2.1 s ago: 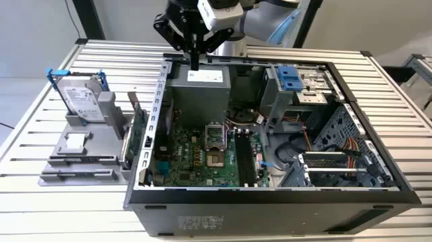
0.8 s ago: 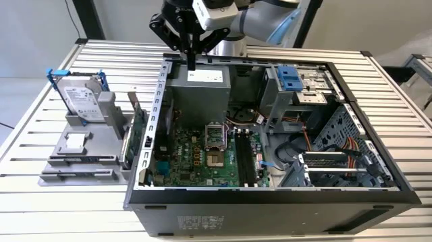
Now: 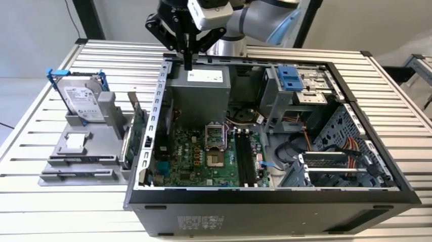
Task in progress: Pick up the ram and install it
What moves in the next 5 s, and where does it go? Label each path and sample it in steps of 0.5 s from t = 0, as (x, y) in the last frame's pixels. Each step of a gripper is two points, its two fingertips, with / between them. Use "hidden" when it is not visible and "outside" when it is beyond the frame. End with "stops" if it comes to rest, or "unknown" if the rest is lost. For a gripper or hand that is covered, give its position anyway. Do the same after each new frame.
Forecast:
gripper: (189, 67)/(189, 67) (187, 67)/(187, 67) (185, 67)/(185, 67) (184, 67)/(184, 67) (183, 67)/(183, 67) (183, 67)/(183, 67) (180, 67)/(180, 67) (178, 67)/(178, 67) (176, 67)/(176, 67) (173, 67)/(173, 67) (171, 67)/(171, 67)

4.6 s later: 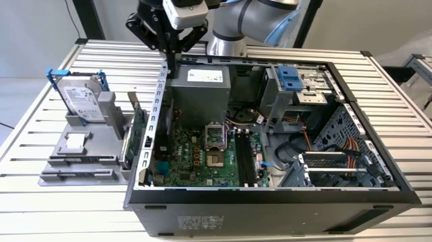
gripper: (173, 67)/(173, 67) (171, 67)/(171, 67) (169, 67)/(169, 67) (166, 67)/(166, 67) (163, 66)/(163, 66) (161, 66)/(161, 66) (158, 66)/(158, 66) (155, 66)/(155, 66) (152, 66)/(152, 66) (150, 66)/(150, 66) (147, 66)/(147, 66)

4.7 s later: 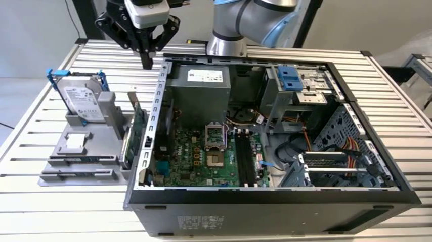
gripper: (149, 66)/(149, 66) (146, 66)/(146, 66) (144, 66)/(144, 66) (142, 66)/(142, 66) (140, 66)/(140, 66) (137, 66)/(137, 66) (135, 66)/(135, 66) (133, 66)/(133, 66) (131, 66)/(131, 66) (128, 65)/(128, 65) (126, 65)/(126, 65)

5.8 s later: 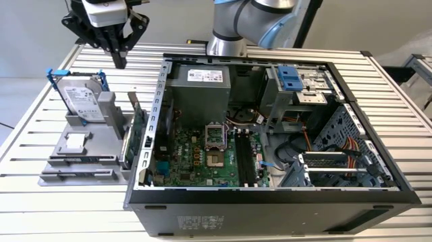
gripper: (122, 65)/(122, 65) (120, 65)/(120, 65) (118, 65)/(118, 65) (115, 65)/(115, 65) (113, 65)/(113, 65) (111, 65)/(111, 65) (108, 65)/(108, 65) (105, 65)/(105, 65) (101, 65)/(101, 65) (97, 65)/(97, 65) (94, 64)/(94, 64)

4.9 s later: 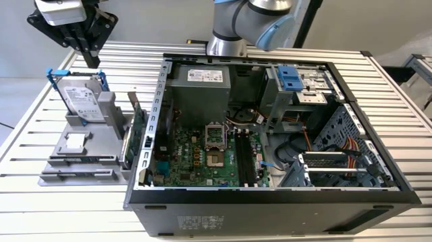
gripper: (95, 65)/(95, 65) (92, 64)/(92, 64) (89, 64)/(89, 64) (86, 64)/(86, 64) (83, 64)/(83, 64) (80, 64)/(80, 64) (76, 64)/(76, 64) (73, 64)/(73, 64) (70, 64)/(70, 64) (67, 64)/(67, 64) (63, 64)/(63, 64)

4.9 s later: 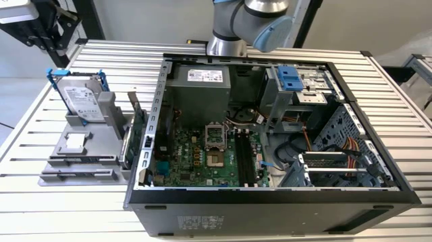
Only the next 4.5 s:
gripper: (64, 64)/(64, 64) (61, 64)/(61, 64) (58, 64)/(58, 64) (56, 64)/(56, 64) (53, 64)/(53, 64) (51, 63)/(51, 63) (48, 63)/(48, 63) (46, 63)/(46, 63) (44, 63)/(44, 63) (42, 63)/(42, 63)

